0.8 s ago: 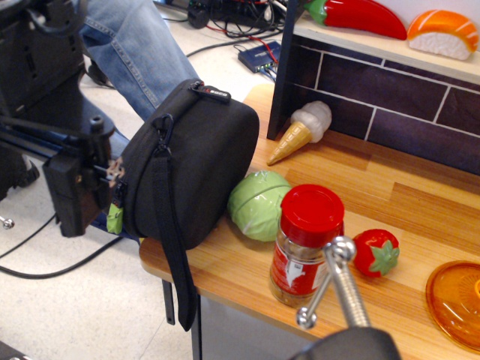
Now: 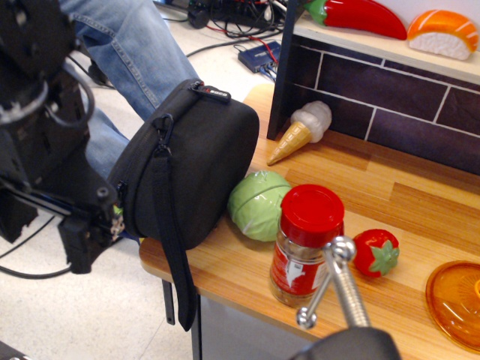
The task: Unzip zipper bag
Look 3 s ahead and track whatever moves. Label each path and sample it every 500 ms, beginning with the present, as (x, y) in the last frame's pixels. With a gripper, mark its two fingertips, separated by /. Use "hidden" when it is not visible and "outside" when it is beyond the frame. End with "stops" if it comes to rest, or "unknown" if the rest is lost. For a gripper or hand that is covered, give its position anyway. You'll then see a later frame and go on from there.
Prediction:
green zipper pull tab: (115, 218) hidden (115, 218) (115, 218) hidden hidden (126, 178)
black robot gripper: (11, 241)/(81, 272) (44, 240)/(104, 270) (62, 233)/(117, 263) (74, 223)/(124, 249) (94, 231)/(121, 244) (109, 210)/(127, 217) (117, 186)/(135, 192)

